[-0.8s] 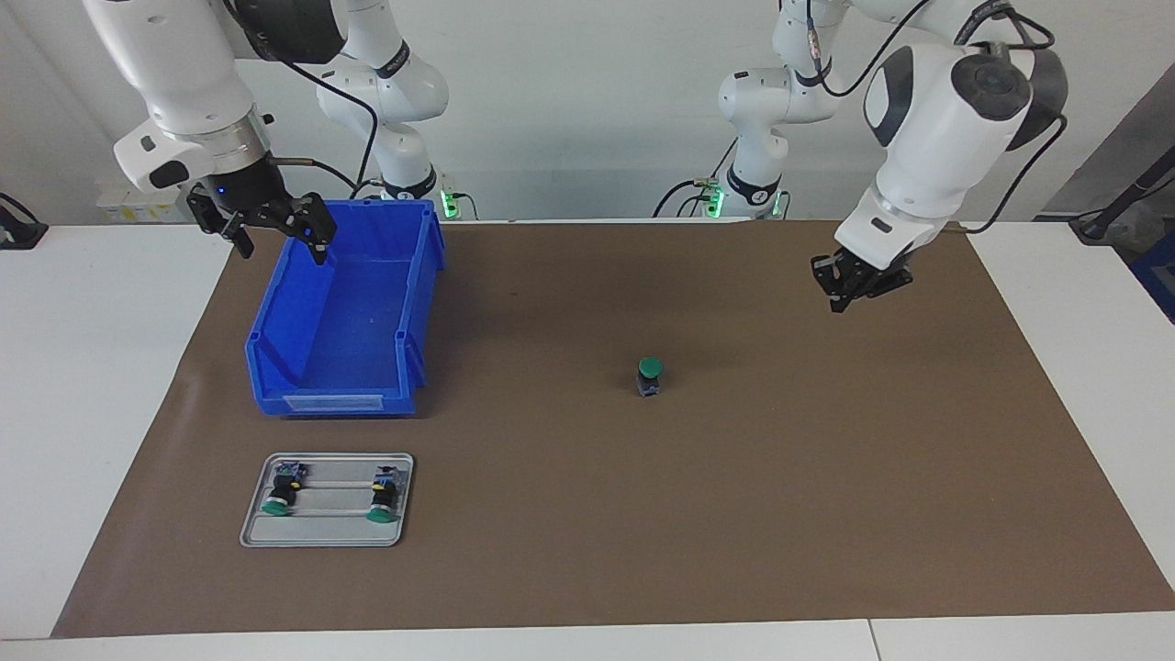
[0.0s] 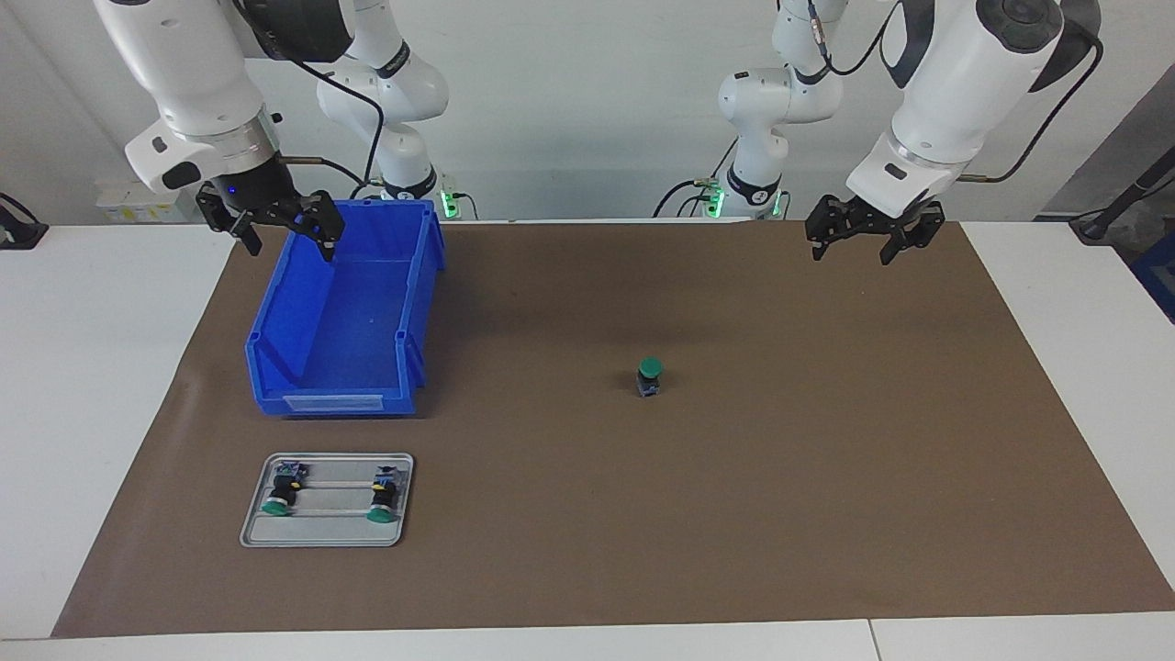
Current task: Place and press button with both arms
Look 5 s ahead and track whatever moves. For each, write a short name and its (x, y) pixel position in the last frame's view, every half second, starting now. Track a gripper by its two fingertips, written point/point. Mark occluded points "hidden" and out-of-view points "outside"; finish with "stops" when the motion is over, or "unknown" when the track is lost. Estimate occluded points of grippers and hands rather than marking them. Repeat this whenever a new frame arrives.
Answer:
green push button: (648, 376) (648, 376) (648, 376) (648, 376) (648, 376) (645, 376) (587, 366) (472, 345) (423, 341) (388, 340) (353, 340)
robot's right gripper: (259, 250)/(327, 256) (318, 266)/(385, 266) (528, 313)/(586, 312) (589, 368)/(644, 363) (622, 383)/(672, 376) (624, 389)/(664, 383) (626, 383)/(645, 382) (479, 351)/(503, 351) (325, 337)/(349, 336) (326, 338)/(346, 337) (348, 347)/(366, 345)

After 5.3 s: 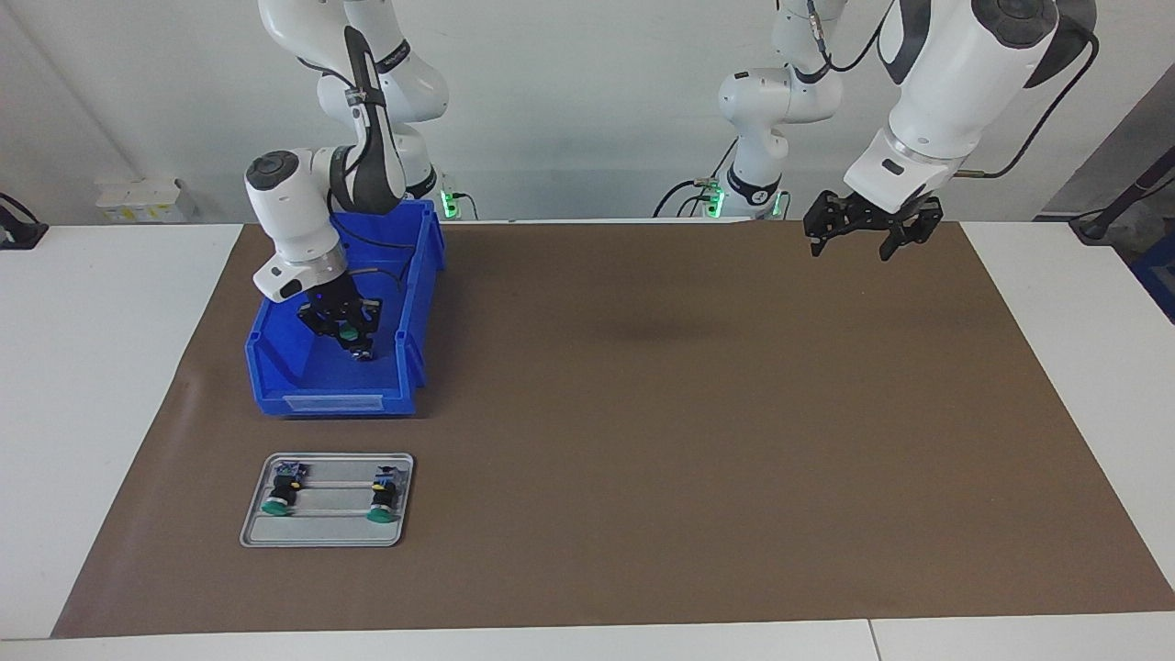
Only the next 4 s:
robot's left gripper: (819, 250)/(883, 253) (819, 250)/(883, 253) (819, 250)/(883, 253) (819, 250)/(883, 254) (819, 250)/(883, 254) (819, 251)/(883, 254) (819, 251)/(883, 254) (849, 254)/(912, 253) (883, 274)/(944, 270)
robot's right gripper: (348, 347)/(369, 346) (311, 332)/(364, 329) (272, 285)/(331, 286) (229, 247)/(295, 252) (238, 255)/(303, 261) (248, 255)/(314, 260) stops

